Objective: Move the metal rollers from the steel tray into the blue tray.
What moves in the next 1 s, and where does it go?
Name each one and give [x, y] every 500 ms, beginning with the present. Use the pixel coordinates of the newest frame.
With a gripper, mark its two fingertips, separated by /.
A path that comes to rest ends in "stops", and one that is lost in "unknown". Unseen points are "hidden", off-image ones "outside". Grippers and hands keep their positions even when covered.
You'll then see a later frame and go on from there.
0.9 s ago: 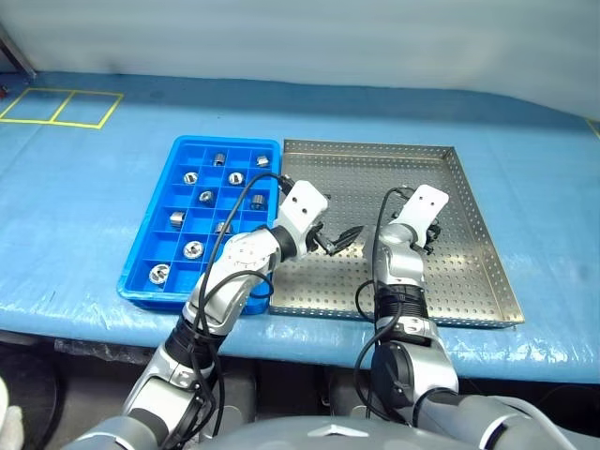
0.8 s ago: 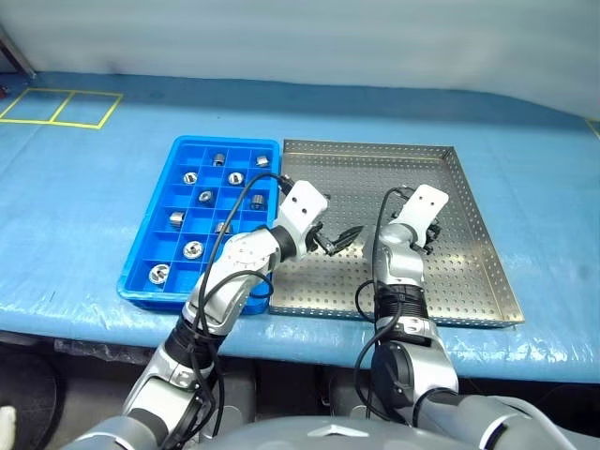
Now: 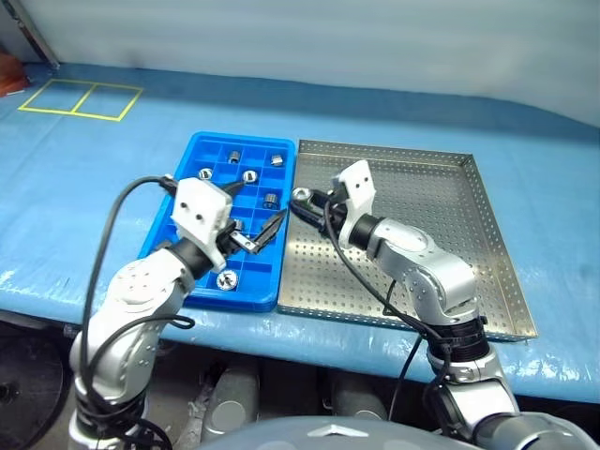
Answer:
metal roller: [301, 195] [279, 232] [271, 251]
left gripper: [286, 209]/[246, 181] [268, 218]/[232, 194] [275, 226]/[236, 203]
right gripper: [289, 203]/[300, 190] [271, 236]/[285, 222] [272, 237]/[294, 215]

